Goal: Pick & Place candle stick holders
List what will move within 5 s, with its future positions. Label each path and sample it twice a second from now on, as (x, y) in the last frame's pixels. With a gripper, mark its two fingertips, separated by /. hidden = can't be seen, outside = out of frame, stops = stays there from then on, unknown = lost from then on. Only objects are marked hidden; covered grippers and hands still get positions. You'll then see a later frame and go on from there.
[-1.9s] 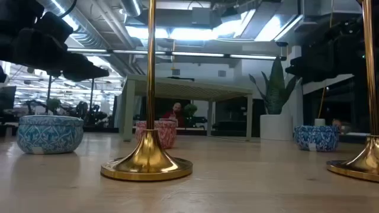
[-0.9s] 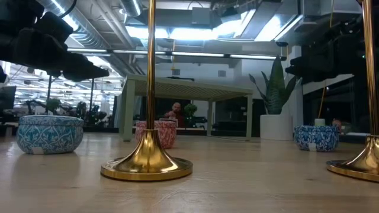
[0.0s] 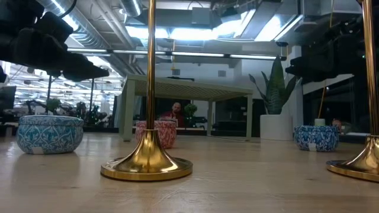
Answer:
robot's right gripper: (288, 43)/(284, 53) (288, 34)/(283, 51) outside/(285, 28) outside/(285, 7) outside outside outside outside outside outside outside

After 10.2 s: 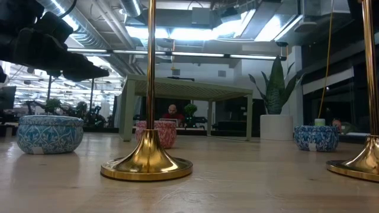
gold candlestick holder: hidden hidden hidden hidden (313, 4) (238, 15) (213, 29) (211, 47) (207, 56) (207, 58) (209, 60)
robot's right gripper: outside outside outside outside outside outside outside (200, 20)/(200, 20) (199, 25)/(199, 26) (199, 27)/(200, 28) (197, 32)/(198, 34)

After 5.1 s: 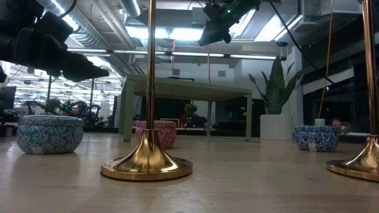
robot's right gripper: (196, 32)/(199, 34) (196, 31)/(198, 34) (204, 23)/(206, 25) (207, 24)/(209, 27) (206, 24)/(208, 26) (202, 18)/(204, 21) (199, 25)/(201, 28) (199, 26)/(201, 30) (199, 26)/(205, 34) (213, 18)/(219, 28) outside/(223, 7)

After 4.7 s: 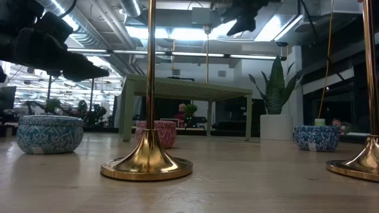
gold candlestick holder: (372, 98) (372, 98) (372, 98) (372, 98) (372, 98) (372, 98) (372, 98) (372, 98) (372, 97) (370, 95) (369, 61)
robot's right gripper: (221, 9)/(225, 22) outside/(216, 1) outside outside outside outside outside outside outside outside outside

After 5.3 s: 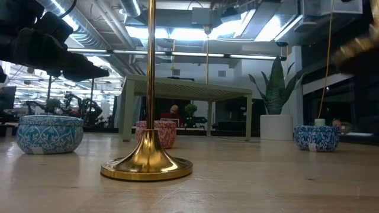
gold candlestick holder: (368, 36) (310, 8) (259, 18) (230, 34) (220, 53) (223, 62) stops
robot's right gripper: outside outside outside outside (215, 27)/(215, 28) (216, 36)/(217, 37) (218, 38)/(218, 38) (216, 37)/(221, 40) (222, 44)/(233, 51) (231, 37)/(237, 46) (252, 1)/(246, 20)

